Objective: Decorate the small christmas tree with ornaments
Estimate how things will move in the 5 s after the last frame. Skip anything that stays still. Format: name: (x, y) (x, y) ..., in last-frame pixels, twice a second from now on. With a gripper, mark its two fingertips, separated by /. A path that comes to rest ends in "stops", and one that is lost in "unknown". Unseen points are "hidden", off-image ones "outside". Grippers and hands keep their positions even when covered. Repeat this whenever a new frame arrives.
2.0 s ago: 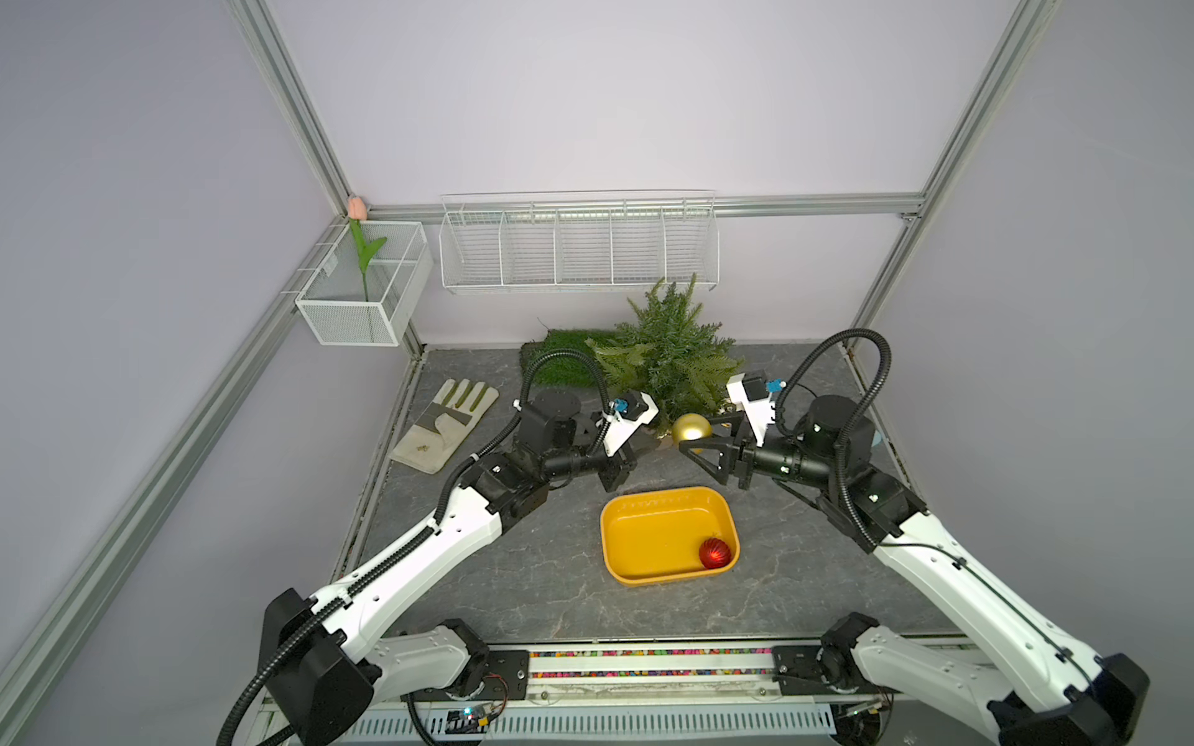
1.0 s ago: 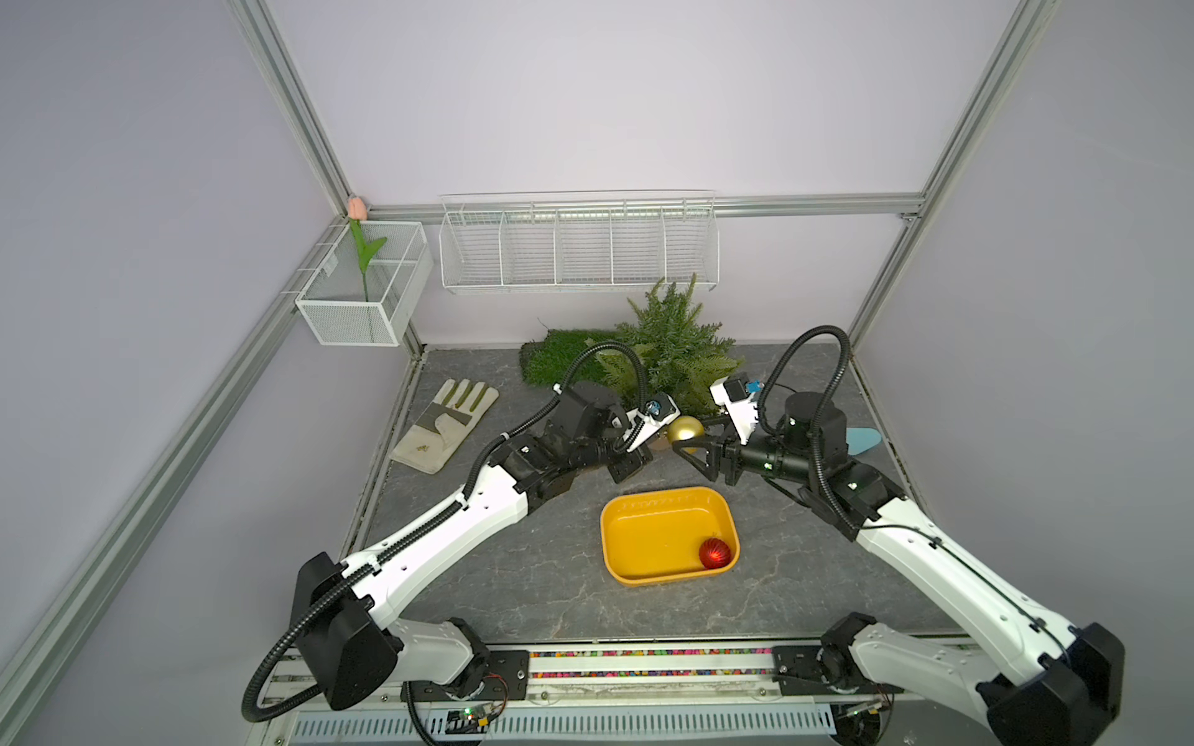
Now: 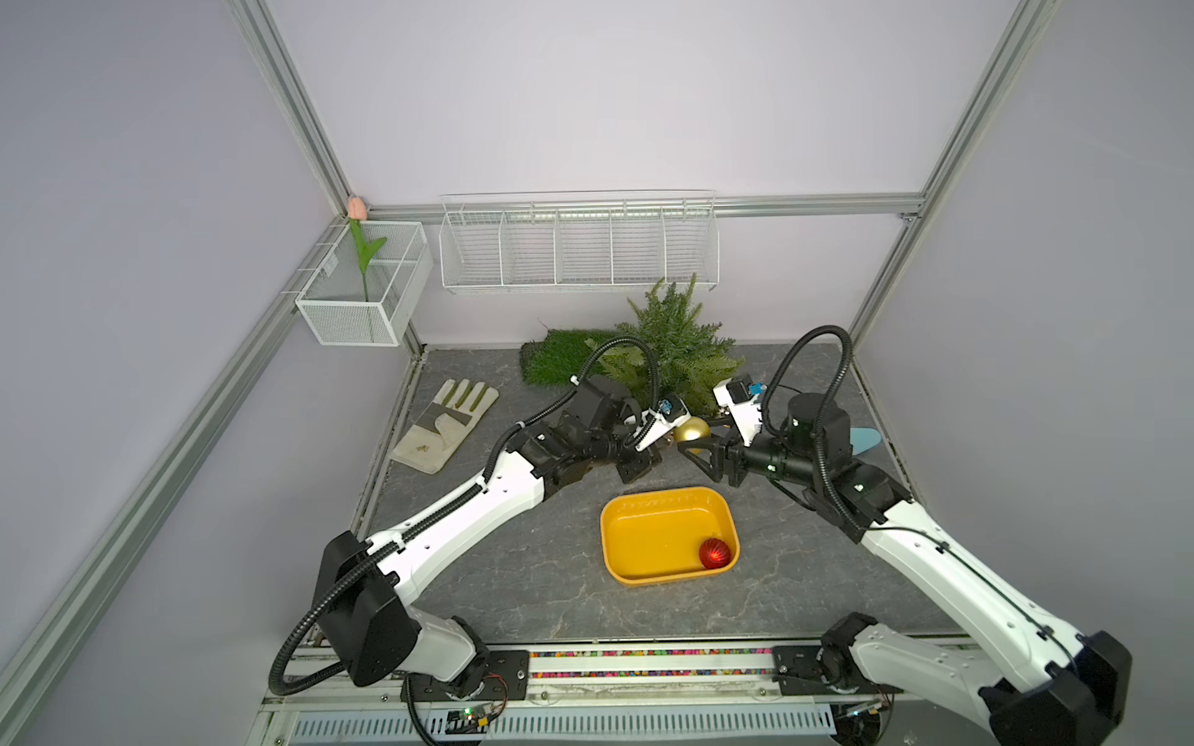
robot's right gripper: (679, 445)/(694, 429) (674, 438)/(690, 422) (676, 434)/(691, 418) (681, 437)/(697, 421) (679, 438)/(695, 423) (678, 437)/(694, 422) (678, 433)/(694, 418) (673, 430)/(688, 414) (670, 420)/(687, 406) (680, 434)/(698, 420) (679, 449)/(704, 435)

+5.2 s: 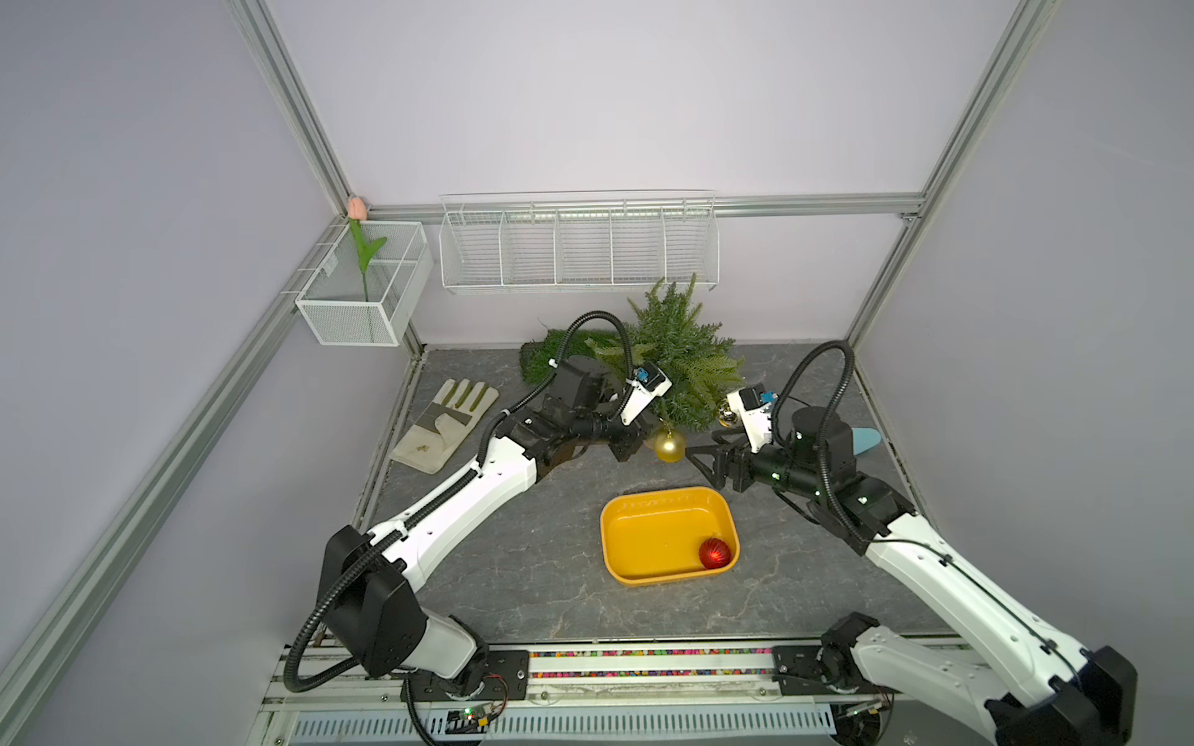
red ball ornament: (714, 554) (714, 554) (714, 554) (714, 554) (714, 554) hidden (722, 483) (712, 440) (707, 421) (708, 433) (694, 440)
robot's left gripper: (659, 422)/(660, 424) (653, 414)/(665, 430) (627, 414)/(645, 437) (603, 417)/(626, 439) (599, 418)/(623, 441) (601, 419)/(624, 442) (626, 410)/(645, 434) (676, 412)/(695, 438) (701, 407)/(711, 432) (712, 415)/(716, 433) (690, 421)/(703, 451)
robot's right gripper: (686, 451)/(712, 436) (689, 449)/(716, 434) (695, 470)/(720, 458) (680, 538)/(709, 530) (687, 556)/(720, 547) (687, 539)/(713, 532) (701, 491)/(724, 477) (686, 437)/(711, 409) (684, 432)/(711, 400) (687, 441)/(712, 408) (700, 470)/(737, 406)

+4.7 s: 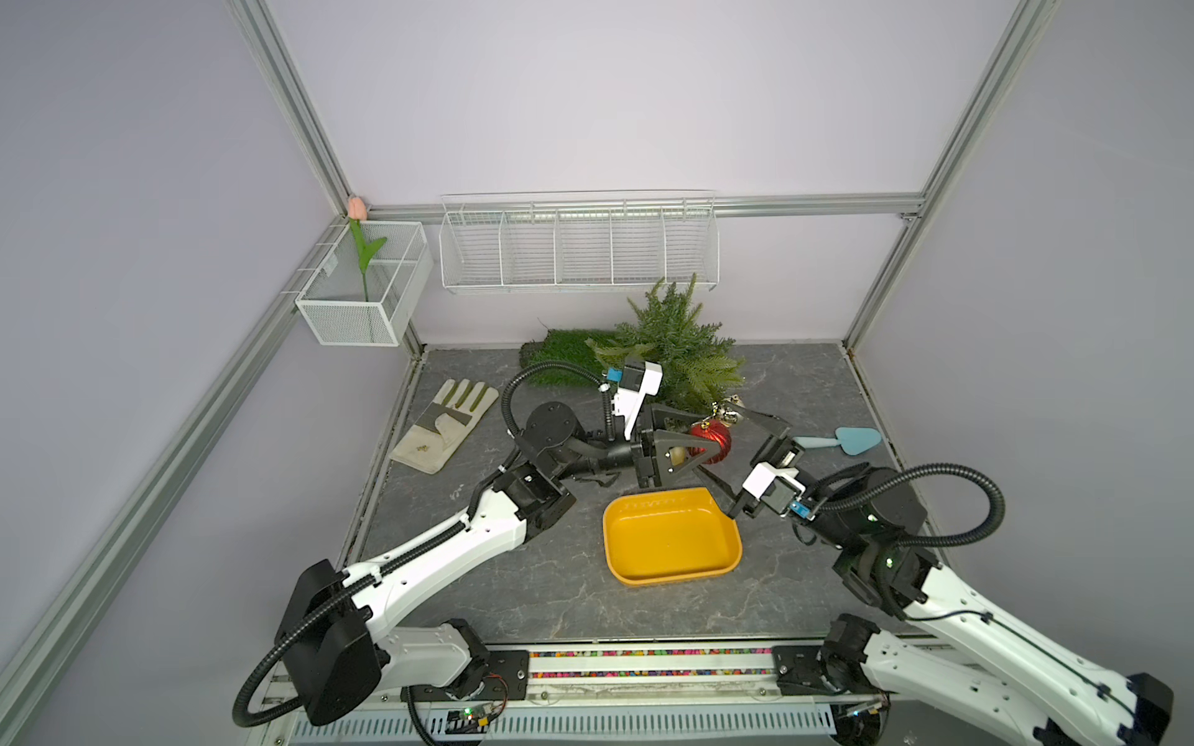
red ball ornament: (709, 440) (683, 441) (655, 442) (648, 438) (645, 433) (649, 438) (668, 457) (660, 444) (653, 431) (640, 406) (634, 392)
robot's left gripper: (710, 424)/(716, 445) (668, 426)/(683, 458) (649, 423)/(665, 458) (644, 418)/(661, 451) (644, 415)/(662, 448) (645, 422)/(663, 453) (656, 436)/(678, 476) (661, 436)/(679, 468) (656, 432)/(674, 461) (638, 389)/(659, 418) (629, 382)/(649, 407)
robot's right gripper: (686, 458)/(724, 404) (709, 456)/(740, 400) (673, 434)/(689, 427) (670, 442)/(680, 439) (663, 448)/(667, 446) (676, 440)/(677, 440) (676, 432)/(676, 431) (676, 428)/(676, 427) (671, 417)/(672, 416) (674, 387)/(675, 386) (661, 363)/(662, 362)

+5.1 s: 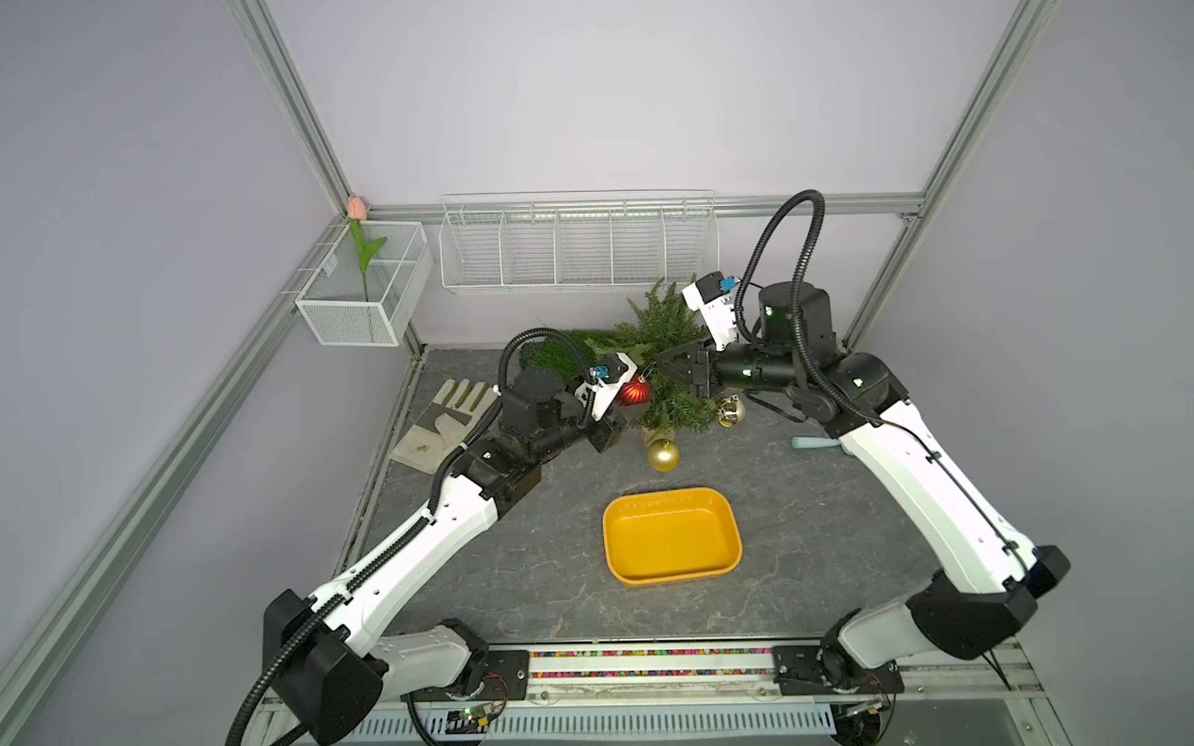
robot's left gripper: (624, 380)/(645, 404) (620, 378)/(641, 401) (620, 378)/(641, 402) (617, 373)/(639, 396) (617, 372)/(639, 394) (608, 368)/(631, 389) (613, 371)/(636, 390) (611, 376)/(633, 395) (613, 392)/(634, 410) (609, 384)/(642, 410) (590, 395)/(631, 426)
robot's right gripper: (657, 359)/(658, 359) (649, 354)/(650, 354) (647, 353)/(648, 352) (647, 352)/(648, 352) (647, 353)/(648, 353) (643, 351)/(644, 350) (647, 350)/(648, 350) (647, 355)/(665, 347) (656, 350)/(677, 341) (660, 353)/(682, 343) (702, 356)/(742, 347)

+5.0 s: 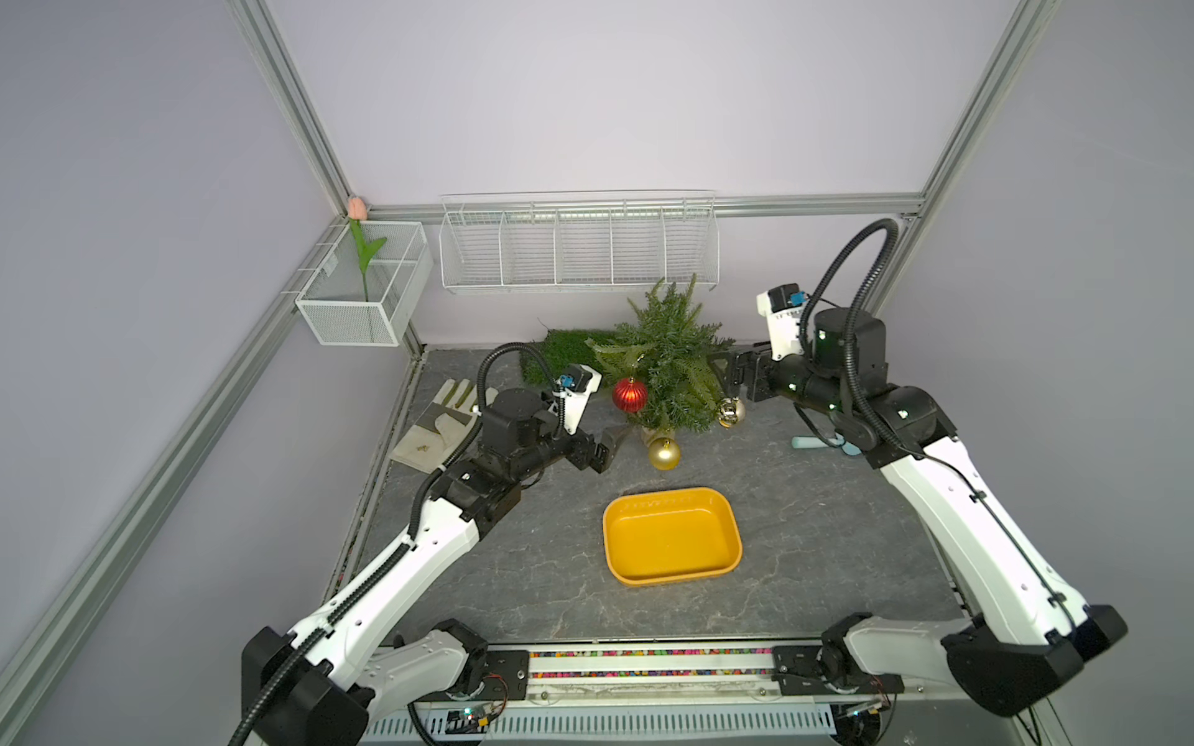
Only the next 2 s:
robot's left gripper: (587, 397)/(629, 427) (520, 435)/(571, 449) (448, 464)/(498, 457) (447, 455)/(494, 446) (447, 442)/(494, 433)
robot's right gripper: (709, 357)/(753, 348) (804, 417)/(851, 425) (787, 455)/(830, 459) (788, 446)/(829, 450) (787, 445)/(829, 449)

